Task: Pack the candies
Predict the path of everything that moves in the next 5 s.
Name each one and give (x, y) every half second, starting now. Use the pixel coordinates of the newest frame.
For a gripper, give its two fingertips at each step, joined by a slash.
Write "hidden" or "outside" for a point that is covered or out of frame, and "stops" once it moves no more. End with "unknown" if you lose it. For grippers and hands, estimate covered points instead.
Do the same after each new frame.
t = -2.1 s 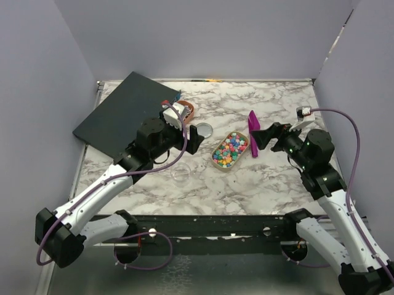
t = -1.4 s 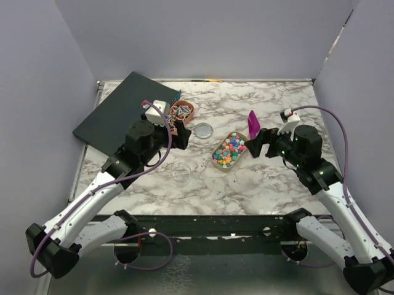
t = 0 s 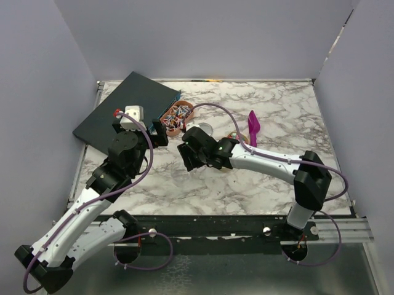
clear round jar: (180, 173) (180, 174) (183, 175) (191, 179) (199, 183) (205, 186) stops
robot's right gripper: (185, 165)/(197, 159) (187, 171)/(192, 168) (191, 171)/(191, 171) (204, 177)/(204, 177) (213, 183)/(215, 183) (207, 172)/(216, 169) (210, 150)/(219, 149) (208, 130)/(215, 130) (209, 125)/(214, 125) (211, 127)/(216, 127) (211, 129)/(212, 129)

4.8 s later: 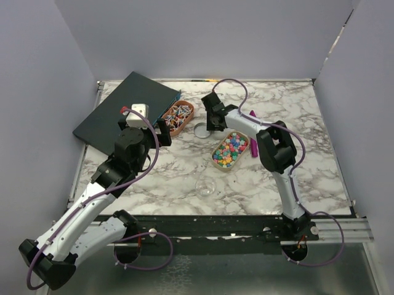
round silver lid: (203, 130) (201, 130) (209, 129) (223, 138) (242, 168) (247, 179) stops
beige tray of colorful candies: (230, 151) (230, 151) (230, 151) (230, 151) (230, 151) (230, 151) (230, 151) (230, 151) (230, 151) (229, 148) (228, 142)
robot's right gripper: (210, 129)/(214, 129) (211, 129)/(211, 129) (215, 122)/(215, 122) (234, 136)/(234, 136) (253, 166)/(253, 166) (258, 179)/(258, 179) (257, 182)/(261, 184) (249, 160)/(254, 162) (239, 154)/(243, 157) (238, 156)/(239, 157) (237, 151)/(237, 151)

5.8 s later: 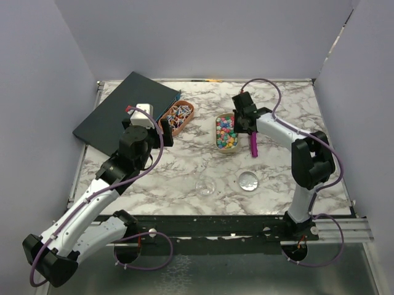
orange tray of lollipops: (177, 117) (177, 117) (177, 117) (177, 117) (176, 117) (176, 118) (175, 118) (176, 119) (184, 128) (193, 135) (200, 137)
robot's right gripper: (238, 130)/(238, 130) (240, 132)/(242, 132) (234, 117)/(239, 117) (199, 113)/(205, 113) (180, 123)/(187, 124) (176, 126)/(183, 127) (176, 126)/(181, 127) (181, 126)/(181, 126) (192, 131)/(192, 131) (206, 141)/(206, 141) (211, 141)/(211, 141)

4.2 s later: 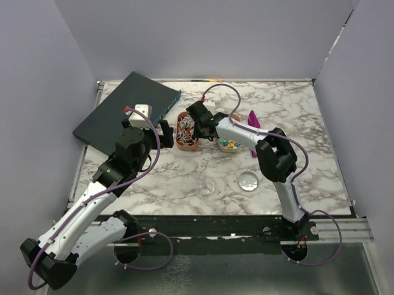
orange tray of lollipops: (187, 131) (197, 138) (201, 137) stops
magenta plastic scoop: (254, 132) (254, 132) (254, 132) (254, 132) (254, 132) (254, 132) (254, 132) (254, 132) (255, 133) (254, 120) (225, 137)
robot's left gripper: (148, 127)/(172, 128) (149, 127)/(173, 128) (149, 127)/(173, 128) (149, 127)/(173, 128) (150, 127)/(173, 128) (149, 127)/(173, 128) (149, 127)/(173, 128) (149, 127)/(173, 128) (149, 127)/(173, 128) (152, 128)/(175, 130) (160, 130)/(182, 134)
robot's right gripper: (199, 135)/(199, 135) (209, 142)/(209, 142) (214, 141)/(214, 141) (214, 140)/(216, 141) (215, 125)/(222, 125) (244, 127)/(256, 127) (250, 139)/(263, 142) (248, 143)/(260, 146) (252, 146)/(255, 146) (251, 138)/(254, 138) (230, 152)/(233, 152)

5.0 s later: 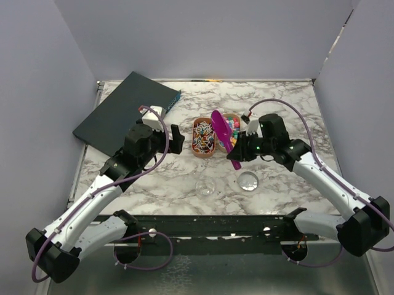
magenta plastic scoop: (225, 137) (208, 171) (208, 176) (209, 185) (210, 191) (210, 189) (210, 179) (211, 176) (212, 175) stops
robot's left gripper: (162, 132)/(184, 136) (178, 146)/(195, 155) (185, 159)/(197, 171) (190, 169)/(195, 177) (192, 176)/(193, 177) (192, 175)/(192, 175) (192, 170)/(192, 170) (193, 169)/(193, 169) (194, 169)/(194, 169) stops
robot's right gripper: (228, 157)/(231, 156) (219, 188)/(221, 186) (222, 195)/(223, 192) (225, 207)/(225, 204) (227, 208)/(227, 206) (226, 208)/(228, 198) (222, 186)/(228, 169) (220, 182)/(224, 163) (216, 186)/(218, 169) (216, 182)/(219, 168) (218, 177)/(220, 172)

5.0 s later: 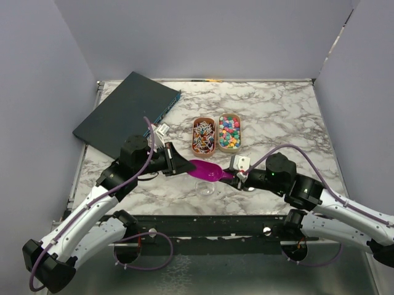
magenta plastic scoop: (212, 173) (213, 174) (216, 168) (222, 161) (232, 153) (241, 146) (241, 144) (239, 143) (237, 141) (234, 140) (233, 141)
robot's left gripper: (196, 167)/(196, 167) (196, 167)/(197, 167) (183, 162)/(194, 161) (157, 139)/(178, 139) (147, 130)/(171, 132) (153, 134)/(176, 138) (157, 136)/(180, 141) (158, 138)/(181, 144) stops
robot's right gripper: (219, 177)/(220, 172) (219, 178)/(220, 173) (219, 173)/(221, 168) (221, 164)/(224, 160) (236, 152)/(240, 150) (242, 150)/(246, 149) (239, 148)/(243, 147) (238, 147)/(242, 147) (235, 146)/(239, 146) (232, 145)/(236, 145) (230, 146)/(234, 146)

